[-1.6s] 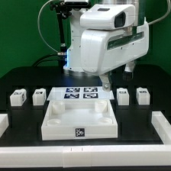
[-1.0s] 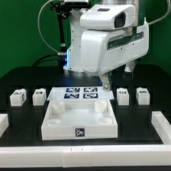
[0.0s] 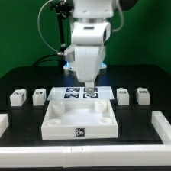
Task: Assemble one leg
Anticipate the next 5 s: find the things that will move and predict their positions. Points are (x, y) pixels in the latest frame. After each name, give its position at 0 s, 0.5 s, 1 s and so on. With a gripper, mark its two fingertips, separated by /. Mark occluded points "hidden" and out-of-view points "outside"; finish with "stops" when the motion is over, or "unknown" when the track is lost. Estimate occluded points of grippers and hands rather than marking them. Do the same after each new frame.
white square tabletop: (80, 120) (82, 120) (84, 121) (84, 121) (103, 125) (112, 127) (118, 129) (122, 131) stops
gripper: (92, 91)/(97, 82) (77, 112)/(74, 101) (76, 108)/(75, 106) (75, 108)/(75, 107) (91, 111)/(91, 110) (110, 118)/(110, 117) (110, 120)/(109, 116) (111, 124)/(108, 113) (111, 121)/(109, 110) (123, 98)/(132, 89) (127, 93)/(148, 87)

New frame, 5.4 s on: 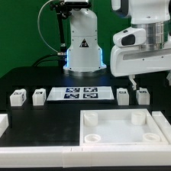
white table leg: (143, 96) (143, 96) (143, 96) (143, 96) (144, 96) (147, 95) (147, 89) (148, 74) (145, 72) (150, 73) (155, 77)
gripper: (139, 89)/(164, 86) (137, 88)/(161, 86) (135, 89)/(158, 88) (137, 92)/(160, 93) (138, 94)/(157, 95) (143, 95)/(152, 95) (142, 87)/(152, 87) (145, 74)/(156, 74) (135, 66)/(148, 64) (145, 55)/(159, 53) (146, 71)/(161, 70)

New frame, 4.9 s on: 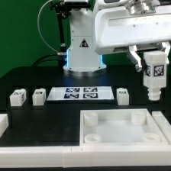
white table leg: (155, 74) (155, 88) (155, 101) (154, 112) (154, 115) (153, 118) (151, 121) (150, 122) (150, 122) (151, 122) (152, 122)
gripper: (146, 70)/(160, 68) (146, 73)/(160, 71) (148, 98)/(163, 96) (145, 108)/(159, 106) (144, 110)/(159, 108) (144, 112)/(159, 110) (136, 113)/(167, 109) (135, 113)/(168, 109) (134, 112)/(167, 107) (139, 113)/outside (147, 112)/(163, 108)

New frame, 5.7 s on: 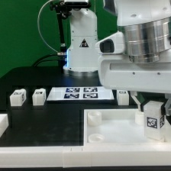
white table leg: (154, 123) (155, 123) (157, 123) (157, 123) (158, 123) (160, 123) (157, 123) stops
gripper: (148, 112)/(164, 113) (153, 110)/(163, 114) (160, 111)/(164, 116) (153, 106)/outside (146, 111)/outside (158, 112)/outside (157, 111)/(169, 116) (157, 113)/(163, 117) (149, 113)/outside (142, 118)/outside (148, 119)/outside

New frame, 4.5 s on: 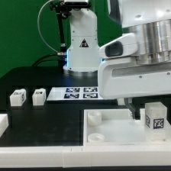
gripper: (142, 118)/outside (148, 119)/outside (146, 118)/(163, 119) (152, 116)/(159, 120) (149, 116)/(163, 122) (142, 116)/outside (141, 120)/outside (148, 118)/(166, 116) (148, 115)/(161, 118) (155, 114)/(158, 119) (149, 113)/(168, 120)

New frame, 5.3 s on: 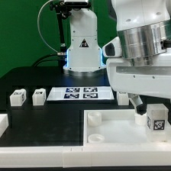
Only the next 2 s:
white square tabletop: (127, 131) (127, 131) (121, 129) (113, 126) (108, 125)
white table leg: (157, 125) (157, 125) (151, 124) (139, 124) (131, 123)
gripper: (144, 114)/outside (141, 116)/outside (146, 116)/(163, 117) (127, 113)/(140, 118) (121, 112)/(141, 120)

